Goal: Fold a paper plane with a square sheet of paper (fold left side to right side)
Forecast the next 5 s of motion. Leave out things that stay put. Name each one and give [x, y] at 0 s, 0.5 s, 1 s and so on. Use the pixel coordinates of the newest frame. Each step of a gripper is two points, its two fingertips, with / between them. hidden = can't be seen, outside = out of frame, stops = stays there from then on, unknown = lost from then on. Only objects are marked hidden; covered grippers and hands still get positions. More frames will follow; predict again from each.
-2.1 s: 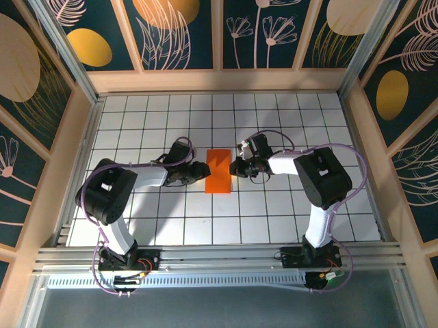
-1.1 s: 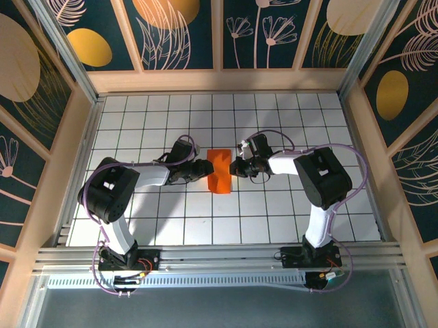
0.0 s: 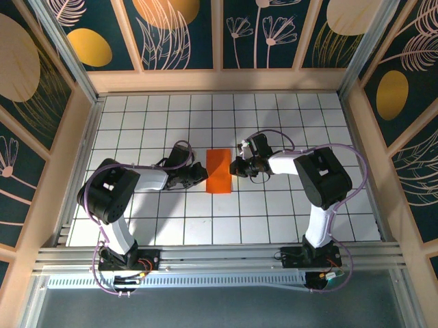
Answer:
robot's left gripper: [207, 177]/[207, 176] [207, 176]/[207, 176] [210, 175]/[210, 175] [210, 175]/[210, 175] [207, 177]/[211, 174] [204, 159]/[207, 157] [218, 166]/[219, 165] stops
robot's right gripper: [230, 172]/[230, 172] [231, 163]/[238, 163] [219, 196]/[233, 184] [213, 195]/[224, 183] [216, 187]/[216, 187] [220, 191]/[220, 191] [218, 195]/[218, 195] [221, 192]/[221, 192] [229, 185]/[229, 185] [231, 183]/[231, 183] [232, 182]/[232, 182]

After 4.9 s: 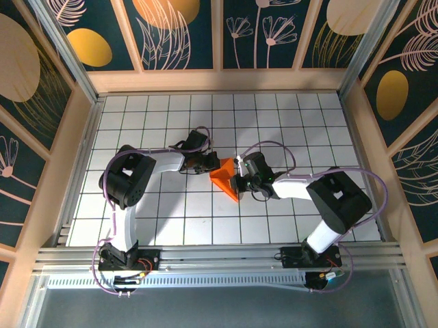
robot's left gripper: [218, 167]/[218, 167] [218, 167]/[218, 167] [218, 167]/[218, 167] [213, 163]/[216, 162] [212, 169]/[212, 169] [222, 178]/[222, 178] [223, 181]/[223, 181] stops
robot's right gripper: [231, 182]/[232, 182] [232, 182]/[232, 182] [232, 183]/[232, 183] [232, 183]/[232, 183] [232, 183]/[232, 183] [232, 183]/[232, 183] [231, 183]/[231, 183] [231, 183]/[231, 183] [231, 182]/[231, 182] [233, 176]/[239, 175] [228, 188]/[228, 188]

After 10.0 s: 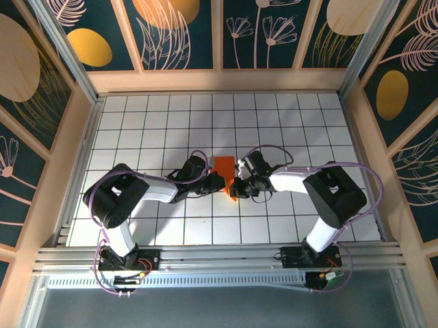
robot's left gripper: [225, 184]/[225, 184] [225, 185]/[225, 185] [224, 184]/[224, 184] [210, 172]/[210, 172] [213, 171]/[213, 171] [221, 181]/[221, 181] stops
robot's right gripper: [231, 195]/[231, 195] [231, 195]/[231, 195] [231, 196]/[231, 196] [231, 196]/[231, 196] [231, 195]/[231, 195] [231, 195]/[231, 195] [232, 193]/[232, 193] [225, 191]/[225, 191] [223, 191]/[223, 191] [223, 190]/[223, 190] [227, 194]/[227, 194]

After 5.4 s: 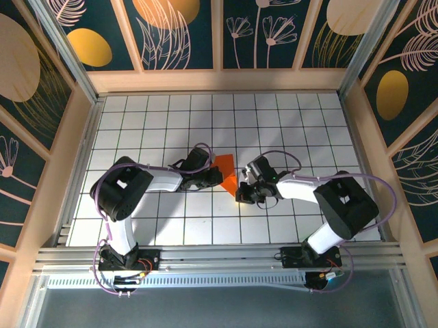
orange paper sheet: [225, 173] [227, 170] [226, 168] [226, 167] [228, 165] [229, 164] [229, 163] [229, 164] [229, 166] stops
robot's left gripper: [221, 180]/[221, 180] [224, 176]/[224, 176] [216, 163]/[222, 160] [202, 164]/[209, 160] [205, 164]/[212, 160] [209, 159]/[215, 154] [212, 161]/[218, 156] [216, 157]/[216, 157] [220, 154]/[220, 154] [219, 157]/[219, 157] [219, 157]/[219, 157]
robot's right gripper: [237, 200]/[237, 200] [250, 175]/[261, 177] [239, 173]/[250, 171] [233, 170]/[235, 170] [236, 162]/[236, 162] [236, 163]/[236, 163] [236, 163]/[236, 163] [237, 163]/[238, 163] [240, 158]/[249, 156] [228, 185]/[240, 181] [231, 183]/[240, 180]

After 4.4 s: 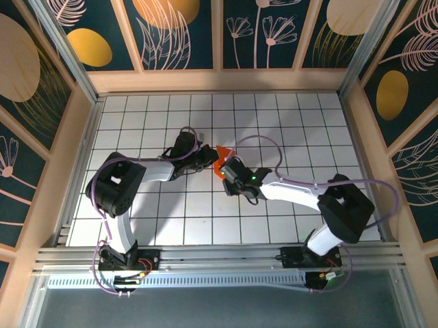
orange paper sheet: [228, 168] [228, 168] [227, 168] [227, 170] [226, 173] [224, 175] stops
robot's left gripper: [219, 157]/[219, 157] [219, 157]/[219, 157] [219, 158]/[219, 158] [210, 157]/[214, 153] [192, 158]/[198, 154] [196, 165]/[202, 161] [209, 174]/[215, 171] [216, 176]/[222, 172] stops
robot's right gripper: [230, 184]/[241, 180] [230, 183]/[240, 179] [233, 183]/[237, 181] [236, 182]/[236, 182] [235, 183]/[235, 183] [231, 186]/[231, 186] [231, 189]/[231, 189] [230, 189]/[230, 189] [230, 190]/[230, 190] [228, 189]/[230, 189] [229, 182]/[236, 181]

